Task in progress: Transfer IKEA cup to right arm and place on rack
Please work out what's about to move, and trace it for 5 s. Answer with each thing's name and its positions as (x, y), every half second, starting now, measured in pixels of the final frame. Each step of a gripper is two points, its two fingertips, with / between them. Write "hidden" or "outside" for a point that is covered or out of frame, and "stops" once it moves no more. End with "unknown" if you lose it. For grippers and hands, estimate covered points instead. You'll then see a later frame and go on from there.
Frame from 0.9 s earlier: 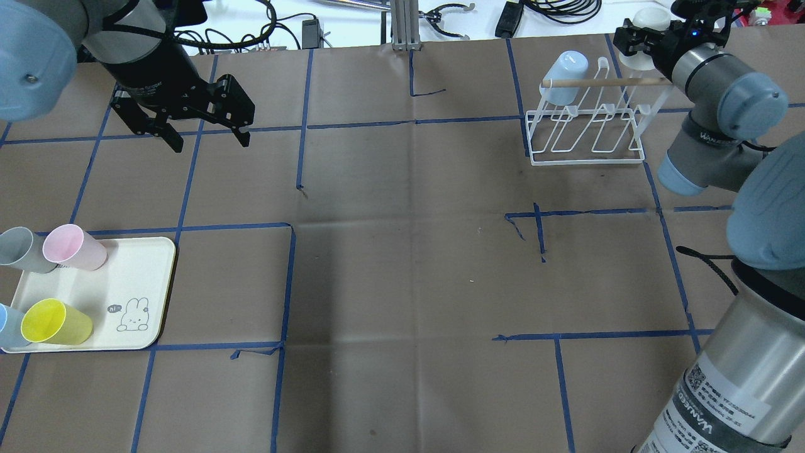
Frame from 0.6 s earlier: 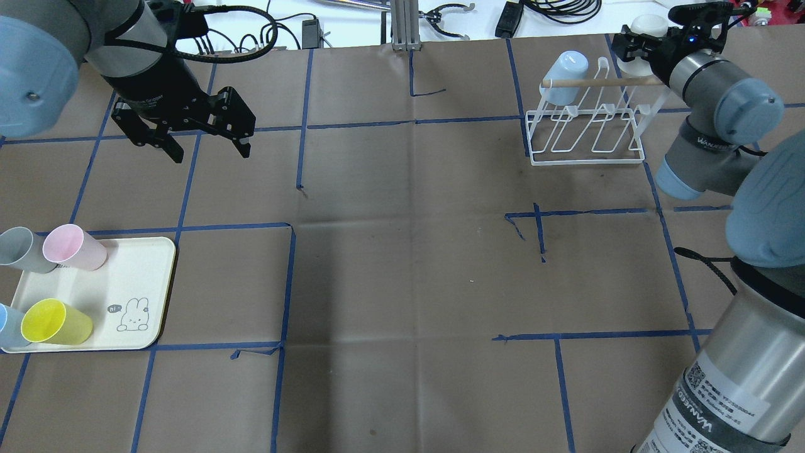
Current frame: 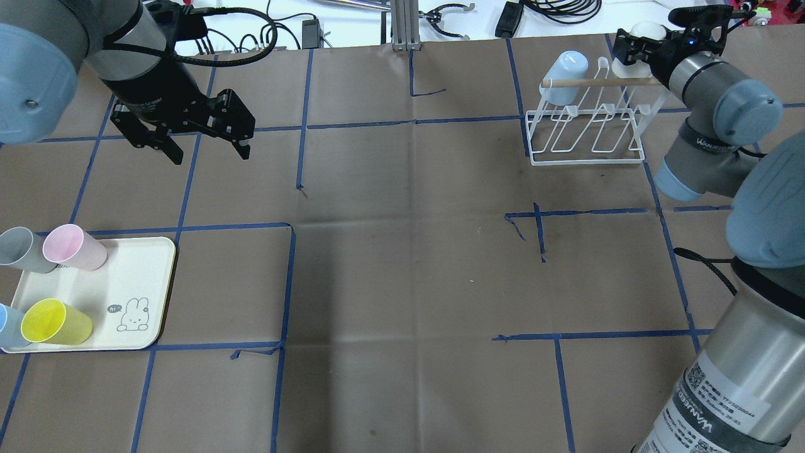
white cup: (639, 52) (634, 76) (634, 76) (634, 76) (634, 76) hidden hidden hidden hidden hidden hidden
robot's right gripper: (621, 31)/(658, 28) (619, 33)/(664, 29) (632, 8)/(678, 7) (651, 14)/(703, 20) (614, 105)/(665, 119) (555, 139)/(618, 144) (555, 170)/(624, 173) (558, 187)/(628, 189) stops

